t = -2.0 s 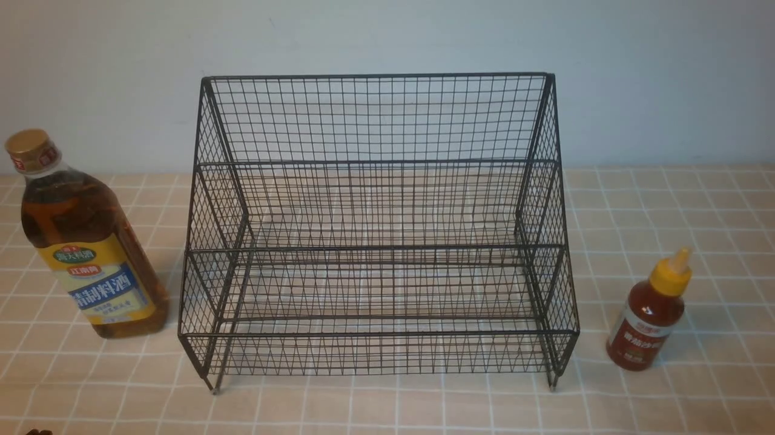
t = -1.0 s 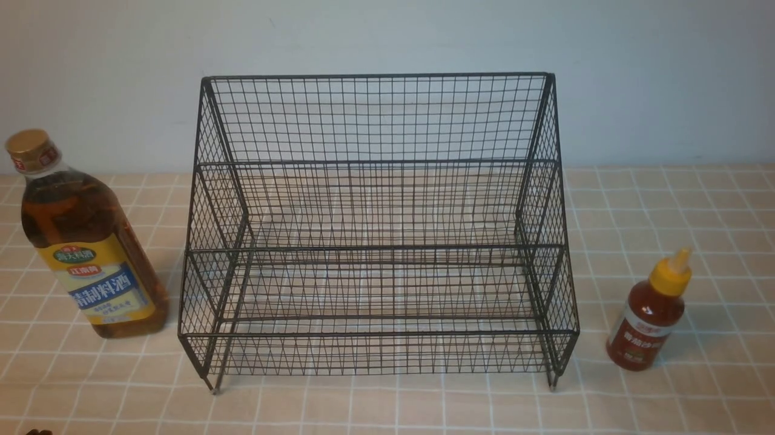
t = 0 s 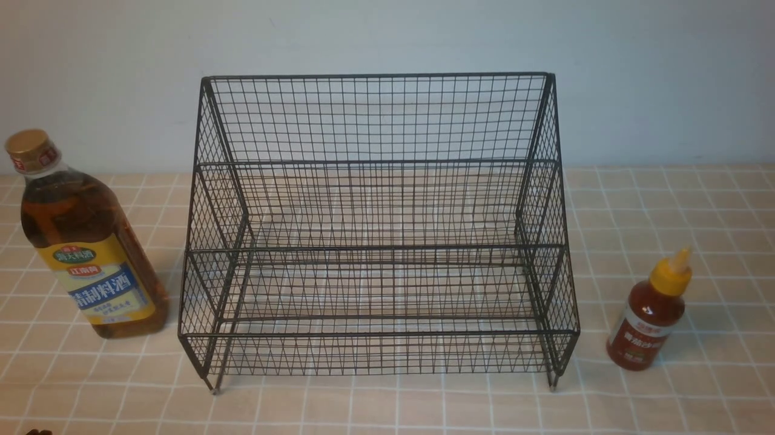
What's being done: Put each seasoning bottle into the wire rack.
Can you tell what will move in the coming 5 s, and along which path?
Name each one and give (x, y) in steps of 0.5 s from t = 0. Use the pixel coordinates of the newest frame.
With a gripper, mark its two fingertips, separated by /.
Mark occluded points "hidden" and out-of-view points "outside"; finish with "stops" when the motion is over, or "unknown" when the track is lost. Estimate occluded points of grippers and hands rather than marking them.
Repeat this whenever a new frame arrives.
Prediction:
red sauce bottle with yellow cap: (649, 314) (649, 314) (646, 316) (664, 224) (564, 163) (525, 224) (519, 280) (517, 308) stops
robot's right gripper: outside (635, 258)/(698, 251) (640, 287)/(670, 281) (658, 192)/(689, 181) (570, 85)/(601, 74) (518, 178)/(544, 166) (498, 247)/(521, 235) (496, 282)/(533, 266) (553, 161)/(601, 144) outside outside

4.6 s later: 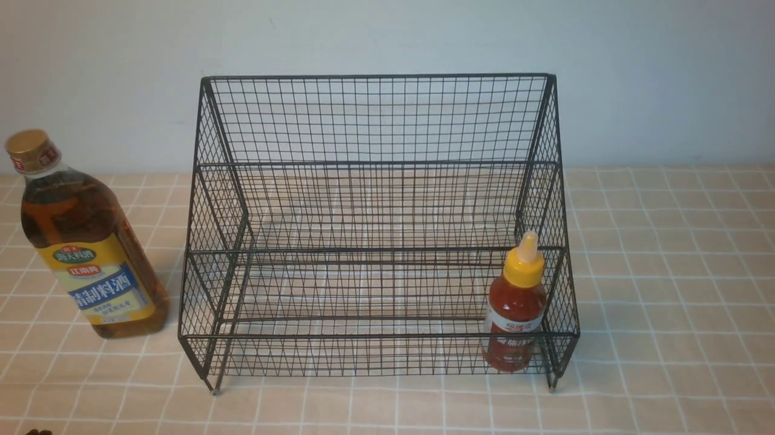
large amber cooking wine bottle: (90, 244) (90, 244) (90, 244) (90, 244) (90, 244) (90, 244) (90, 244) (90, 244) (90, 244) (90, 243) (69, 191)
robot's left gripper: outside outside outside outside outside outside outside outside outside outside/(63, 129) (58, 118)/(95, 113)

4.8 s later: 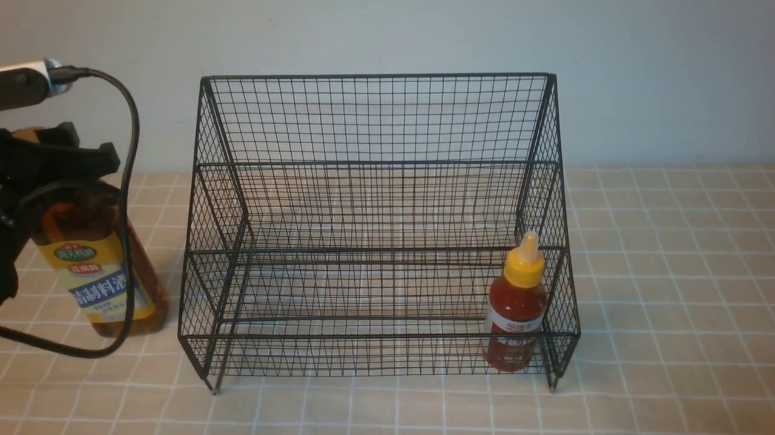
red sauce bottle with yellow cap: (517, 308) (517, 308) (517, 308) (517, 304) (516, 296) stops
large amber cooking wine bottle: (91, 242) (36, 116) (137, 111) (212, 132) (243, 184) (258, 193) (273, 191) (276, 191) stops
black wire rack: (379, 230) (379, 230) (379, 230) (379, 227) (381, 221) (387, 216) stops
robot's left gripper: (37, 137)/(73, 130) outside outside outside (220, 52)/(254, 51) (220, 62)/(258, 63) outside outside outside outside outside

